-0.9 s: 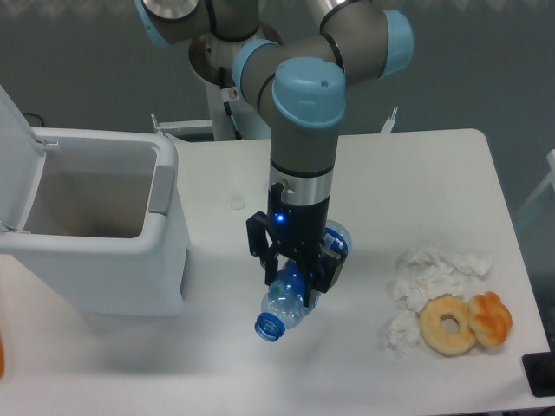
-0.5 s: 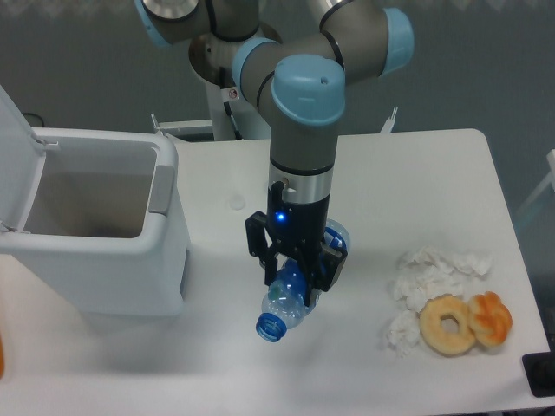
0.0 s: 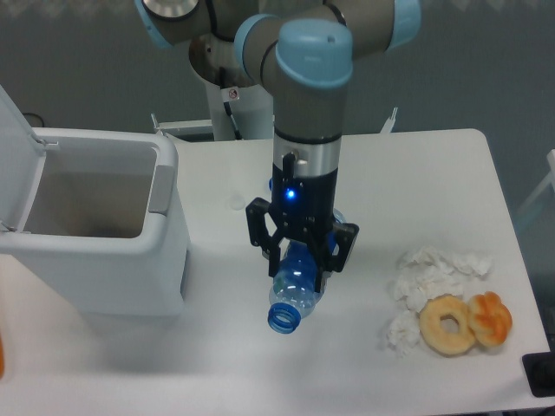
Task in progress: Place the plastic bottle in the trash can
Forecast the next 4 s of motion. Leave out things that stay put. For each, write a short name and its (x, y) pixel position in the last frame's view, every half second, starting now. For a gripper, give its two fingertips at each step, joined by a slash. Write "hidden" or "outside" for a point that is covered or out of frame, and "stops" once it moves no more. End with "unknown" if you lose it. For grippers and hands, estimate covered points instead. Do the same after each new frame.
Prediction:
blue plastic bottle: (304, 266) (270, 234) (223, 199) (161, 162) (110, 139) (99, 167) (87, 196) hidden hidden
gripper: (320, 286)/(278, 273) (296, 264)/(249, 252) (245, 216)/(192, 201) (179, 159)/(119, 134) (126, 158)/(71, 128) (90, 196)/(39, 163) (86, 211)/(39, 179) (92, 208)/(31, 164) (107, 207)/(46, 165)

